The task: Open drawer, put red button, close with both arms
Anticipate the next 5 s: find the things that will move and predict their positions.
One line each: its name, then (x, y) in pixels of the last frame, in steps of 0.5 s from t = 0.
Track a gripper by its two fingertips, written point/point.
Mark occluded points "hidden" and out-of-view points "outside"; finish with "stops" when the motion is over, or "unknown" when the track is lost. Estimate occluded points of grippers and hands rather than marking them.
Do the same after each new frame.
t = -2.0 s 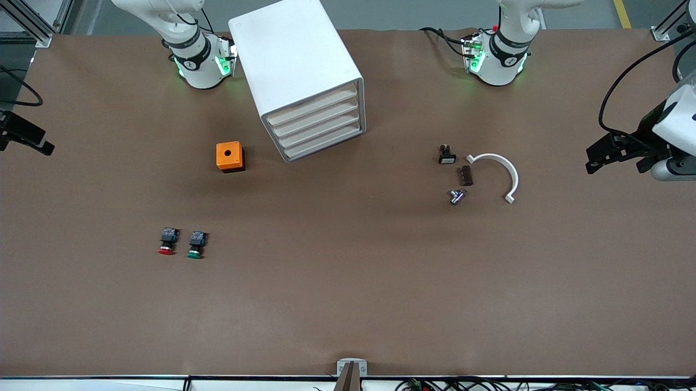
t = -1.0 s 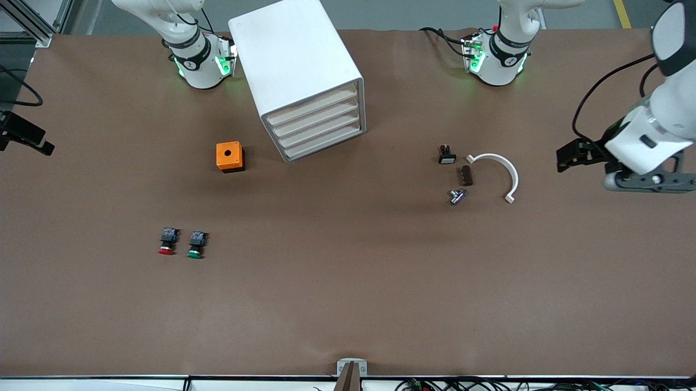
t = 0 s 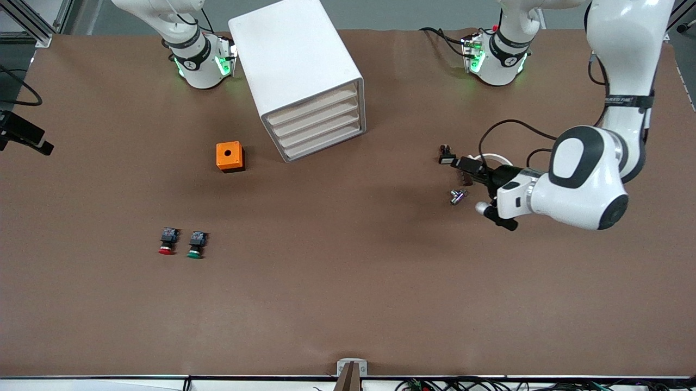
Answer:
white drawer: (300, 87) (300, 87) (300, 87) (300, 87) (300, 87) (300, 87) (300, 87) (301, 88) (305, 96) (317, 119) (325, 134)
robot's left gripper: (454, 163)/(474, 176) (403, 150)/(416, 163) (360, 138)/(369, 151) (336, 122)/(342, 136) (325, 117)/(330, 129) (316, 114)/(321, 126) (309, 114)/(312, 121) (310, 117)/(311, 119) (312, 123)/(313, 126) (326, 147)/(327, 150) (336, 163)/(337, 165)
robot's right gripper: (6, 146)/(49, 151) (5, 146)/(49, 151) (5, 146)/(49, 151) (5, 146)/(49, 151) (5, 146)/(49, 151) outside/(43, 150) (13, 153)/(56, 158) (78, 194)/(115, 197) (120, 220)/(152, 223) (140, 234)/(168, 238) (148, 232)/(176, 236)

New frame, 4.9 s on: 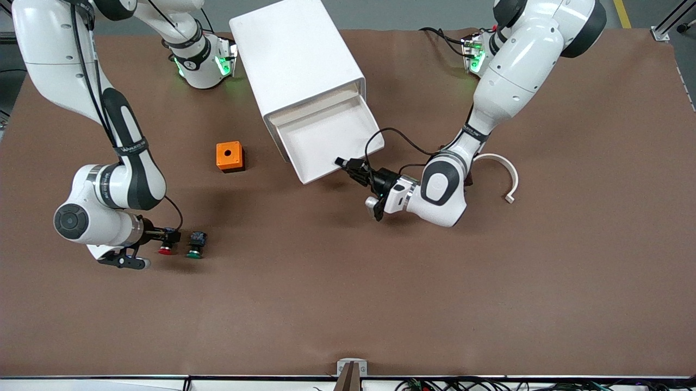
red push button: (169, 241) (167, 241) (166, 240) (164, 238) (164, 224) (178, 197) (251, 164) (296, 149) (316, 149) (324, 151) (326, 152)
robot's left gripper: (335, 161)/(336, 163) (337, 165)/(340, 168) (354, 180)/(367, 182) (398, 200)/(417, 201) (435, 210)/(461, 217) (450, 213)/(483, 224) (453, 219)/(487, 229) (449, 220)/(483, 229) (444, 225)/(479, 226) (419, 227)/(452, 219) (398, 227)/(429, 216)
robot's right gripper: (147, 232)/(175, 237) (150, 232)/(178, 237) (155, 233)/(174, 236) (159, 233)/(171, 236) (151, 218)/(163, 221) (173, 185)/(186, 190) (251, 150)/(262, 160) (303, 137)/(311, 149) (325, 139)/(331, 150) (327, 141)/(333, 152) (327, 137)/(336, 153)

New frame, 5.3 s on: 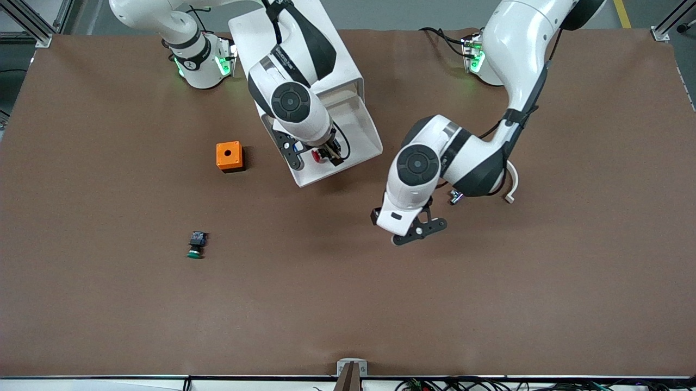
white drawer: (325, 136) (325, 136) (325, 136) (324, 133) (317, 122) (308, 104) (302, 90) stops
red push button: (326, 152) (326, 151) (326, 151) (325, 149) (318, 137) (311, 119) hidden hidden hidden hidden hidden
robot's left gripper: (382, 221)/(412, 210) (358, 212)/(389, 202) (337, 198)/(366, 188) (328, 185)/(357, 177) (317, 168)/(345, 160) (306, 149)/(334, 142) (298, 136)/(325, 128) (297, 137)/(325, 129) (333, 191)/(363, 184) (392, 232)/(424, 227) (454, 245)/(488, 245)
robot's right gripper: (322, 129)/(336, 156) (273, 108)/(293, 139) (171, 95)/(202, 119) (106, 103)/(143, 116) (48, 117)/(87, 124) (27, 122)/(69, 129) (22, 126)/(66, 129) stops

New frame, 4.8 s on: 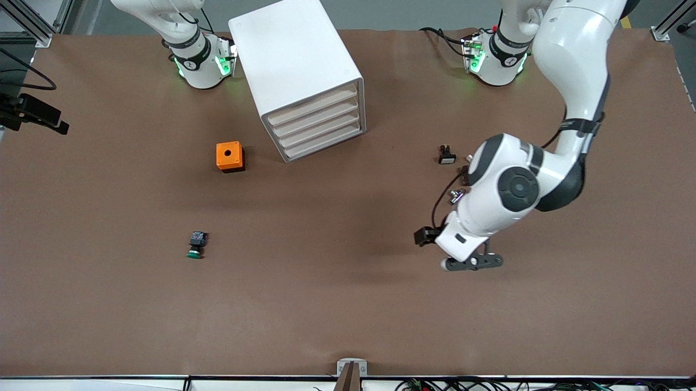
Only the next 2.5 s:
robot's left gripper: (420, 243)/(453, 241) (490, 239)/(527, 241) (553, 208)/(596, 208) (592, 171)/(639, 169) (600, 160)/(648, 158) (589, 156)/(636, 154)

